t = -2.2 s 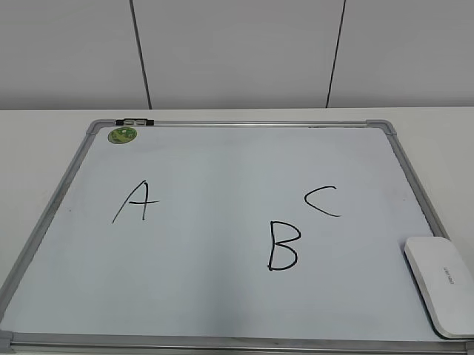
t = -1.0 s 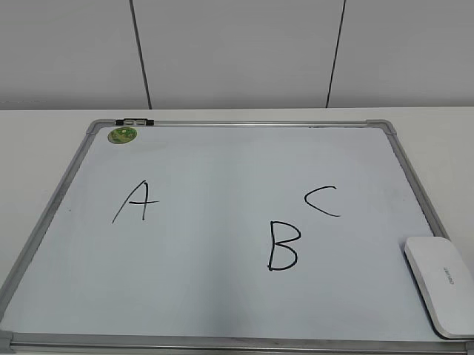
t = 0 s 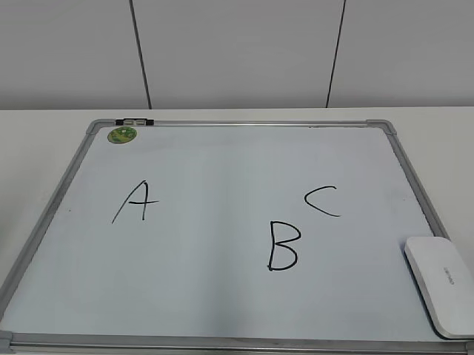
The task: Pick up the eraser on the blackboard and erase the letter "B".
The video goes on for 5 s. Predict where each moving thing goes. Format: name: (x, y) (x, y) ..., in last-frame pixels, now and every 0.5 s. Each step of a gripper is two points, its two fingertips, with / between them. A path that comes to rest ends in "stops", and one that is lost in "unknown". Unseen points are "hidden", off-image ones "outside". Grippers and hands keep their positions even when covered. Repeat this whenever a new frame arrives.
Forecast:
left gripper: outside outside (12, 177)/(3, 176) (31, 190)/(12, 190) (50, 203)/(20, 204) (55, 197)/(29, 197) (59, 194)/(37, 195) (58, 203)/(39, 203) (56, 203)/(39, 204) (56, 204)/(43, 205) (57, 205)/(47, 206)

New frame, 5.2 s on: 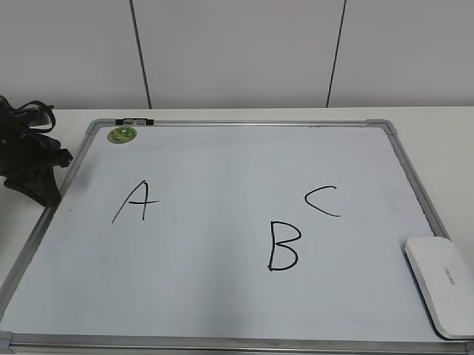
white board eraser: (444, 286) (444, 286) (444, 286) (444, 286) (444, 286) (444, 286) (444, 286) (445, 283) (439, 260) (393, 246) (347, 232)
right gripper: outside outside outside outside outside outside (419, 290)/(473, 287) (421, 290)/(473, 286) (414, 266)/(466, 261) (368, 252)/(417, 241) (323, 237)/(368, 222)

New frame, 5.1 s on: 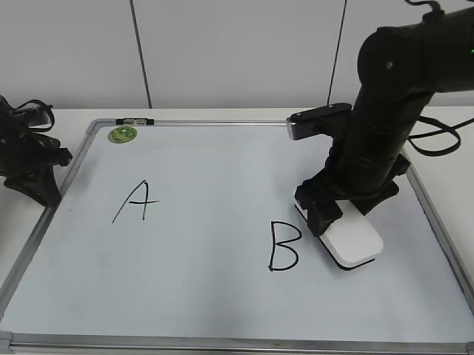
white board eraser: (339, 229) (305, 240) (269, 252) (253, 255) (283, 230) (288, 192) (287, 118) (375, 105) (408, 154) (440, 200) (427, 198)
right gripper: (315, 235)/(360, 219) (283, 248)/(325, 229) (246, 263)/(287, 240) (232, 269)/(270, 243) (264, 243)/(301, 219) (271, 203)/(307, 181) (270, 128)/(312, 104) (353, 114)/(402, 97) (385, 159)/(437, 149) (414, 203)/(470, 200) (403, 200)/(454, 196)

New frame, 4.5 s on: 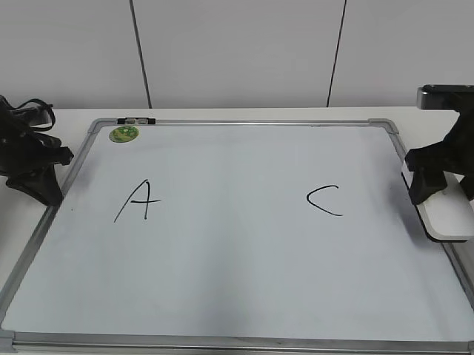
white board eraser: (441, 200) (427, 198) (418, 199) stops
left gripper: (59, 204)/(50, 206) (59, 204)/(50, 206) (59, 204)/(50, 206) (59, 204)/(50, 206) (61, 197)/(49, 200) (42, 128)/(20, 128) outside outside outside outside outside
right gripper: (415, 203)/(470, 200) (404, 200)/(454, 197) (396, 201)/(445, 197) (393, 195)/(442, 194) (395, 149)/(443, 148) (417, 106)/(461, 105) outside outside outside outside outside

